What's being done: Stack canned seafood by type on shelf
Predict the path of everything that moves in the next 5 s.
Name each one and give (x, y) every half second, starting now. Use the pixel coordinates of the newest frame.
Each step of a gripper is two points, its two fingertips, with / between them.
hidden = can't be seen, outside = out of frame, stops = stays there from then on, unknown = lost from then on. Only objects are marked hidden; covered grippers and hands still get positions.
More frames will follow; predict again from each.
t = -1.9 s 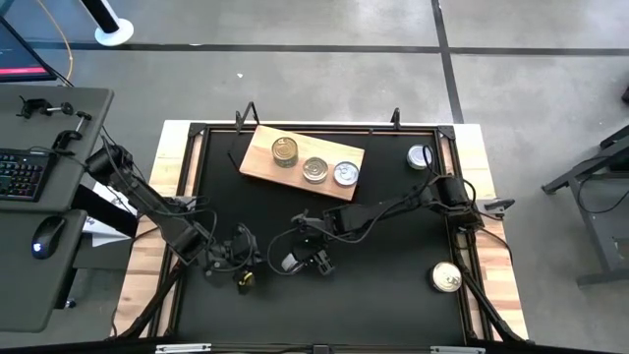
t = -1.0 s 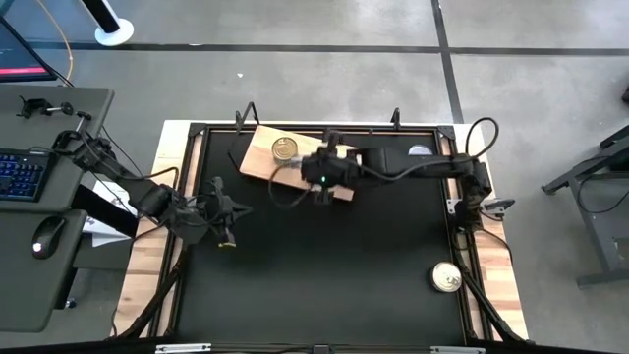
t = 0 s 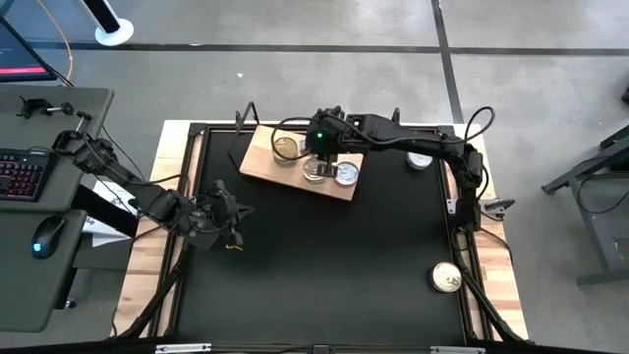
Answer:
silver can: (307, 146) hidden hidden (276, 136) (271, 150) (266, 165) stops
left gripper: (255, 208)/(253, 211) (255, 210)/(254, 214) (252, 207)/(249, 210) (250, 205)/(247, 208) (250, 207)/(247, 210) (250, 209)/(248, 212) (250, 210)/(248, 213) (250, 210)/(248, 213) (248, 210)/(246, 213) (248, 210)/(246, 213) (256, 193)/(256, 201)
right gripper: (309, 136)/(306, 156) (314, 138)/(312, 157) (294, 127)/(289, 147) (280, 127)/(274, 147) (276, 142)/(268, 161) (272, 157)/(261, 176) (273, 158)/(260, 177) (273, 158)/(259, 177) (275, 159)/(257, 182) (255, 197)/(267, 225) (288, 214)/(296, 241)

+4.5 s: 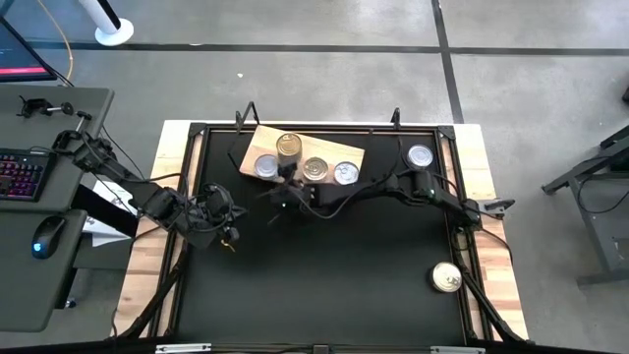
silver pull-tab can: (346, 174) (347, 174) (349, 174) (350, 174) (349, 174) (348, 174) (345, 177) (340, 183) stops
left gripper: (248, 210)/(246, 213) (256, 193)/(256, 201) (264, 175)/(265, 189) (271, 160)/(274, 180) (271, 160)/(274, 180) (269, 159)/(273, 179) (264, 158)/(271, 178) (259, 156)/(270, 175) (254, 155)/(269, 176) (258, 168)/(269, 178) (257, 170)/(266, 173)
right gripper: (255, 197)/(267, 225) (288, 214)/(296, 241) (321, 231)/(325, 256) (347, 244)/(347, 268) (345, 242)/(343, 266) (344, 241)/(342, 265) (342, 241)/(340, 264) (339, 240)/(338, 262) stops

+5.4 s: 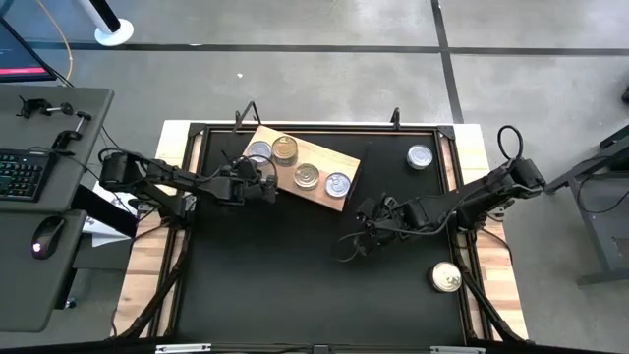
silver can with pale label: (420, 157) (420, 157) (420, 157) (420, 157) (413, 170) (403, 210) (372, 234) (336, 252) (314, 264) stops
left gripper: (254, 163)/(262, 167) (272, 191)/(278, 195) (281, 207)/(279, 209) (271, 204)/(268, 206) (257, 196)/(254, 198) (247, 193)/(244, 196) (264, 212)/(261, 222) (288, 236)/(284, 254) (304, 251)/(299, 274) (308, 252)/(302, 275) (312, 253)/(305, 275)
right gripper: (335, 240)/(334, 260) (354, 260)/(360, 280) (390, 168)/(395, 187) (406, 152)/(410, 171) (404, 161)/(407, 180) (392, 201)/(395, 220) (363, 224)/(368, 245) (331, 241)/(337, 264) (312, 252)/(319, 276) stops

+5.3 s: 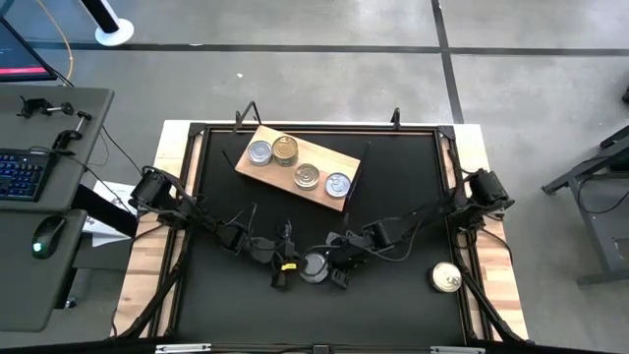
silver can with pale label: (313, 267) (313, 264) (318, 263) (322, 261) (320, 258) (319, 256) (319, 255) (322, 260) (326, 267) (335, 266) (342, 262)
left gripper: (311, 255)/(305, 276) (293, 252)/(289, 267) (280, 248)/(276, 257) (284, 247)/(280, 254) (308, 248)/(302, 263) (322, 248)/(315, 268) (322, 248)/(314, 267) (323, 252)/(316, 270) (323, 257)/(318, 275) (322, 256)/(317, 275) (345, 252)/(339, 272)
right gripper: (310, 255)/(320, 277) (310, 251)/(322, 270) (314, 250)/(325, 269) (318, 246)/(327, 267) (321, 235)/(328, 260) (332, 229)/(338, 257) (355, 231)/(359, 258) (360, 232)/(364, 257) (360, 233)/(365, 257) (381, 236)/(383, 257) (391, 247)/(393, 265)

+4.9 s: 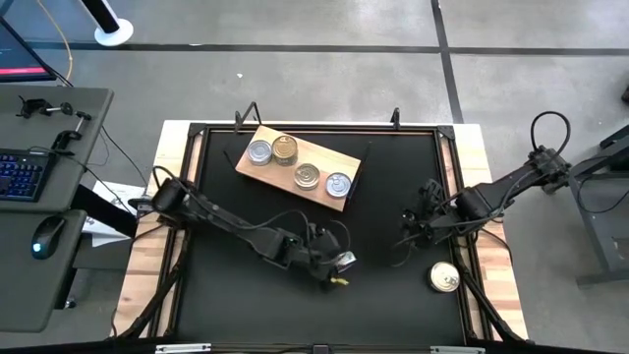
silver can with pale label: (343, 262) (340, 262) (336, 264) (315, 244) (268, 189) (259, 166) (252, 151) (255, 151) (258, 151) stops
left gripper: (345, 252)/(340, 272) (343, 254)/(337, 272) (340, 255)/(333, 274) (316, 236)/(314, 253) (259, 184)/(275, 198) (248, 165)/(262, 177) (240, 150)/(254, 161) (243, 148)/(257, 160) (245, 148)/(258, 160) stops

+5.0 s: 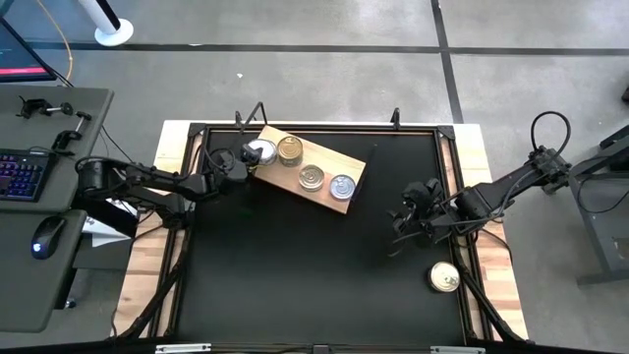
silver can: (264, 153) (267, 153) (269, 154) (274, 156) (280, 163) (282, 165) stops
silver can with pale label: (261, 151) (264, 151) (266, 151) (271, 149) (276, 140) stops
wooden shelf with black frame: (304, 168) (306, 168) (308, 169) (313, 169) (317, 169) stops
tall gold can stack: (290, 150) (292, 150) (294, 150) (298, 150) (303, 150) stops
short pale gold can: (312, 178) (314, 178) (315, 178) (319, 178) (324, 178) stops
silver pull-tab can: (342, 187) (344, 188) (347, 188) (350, 188) (354, 189) stops
left gripper: (249, 147)/(261, 160) (256, 145)/(264, 160) (267, 145)/(269, 160) (272, 147)/(273, 160) (271, 150)/(274, 158) (273, 151)/(277, 159) (269, 164)/(274, 175) (273, 159)/(278, 176) (279, 154)/(287, 174) stops
right gripper: (392, 242)/(388, 257) (392, 242)/(388, 257) (392, 242)/(388, 256) (392, 242)/(388, 255) (391, 240)/(388, 254) (388, 237)/(385, 250) (387, 236)/(384, 249) (386, 235)/(383, 248) (385, 232)/(382, 246) (384, 228)/(381, 243) (383, 226)/(380, 242)

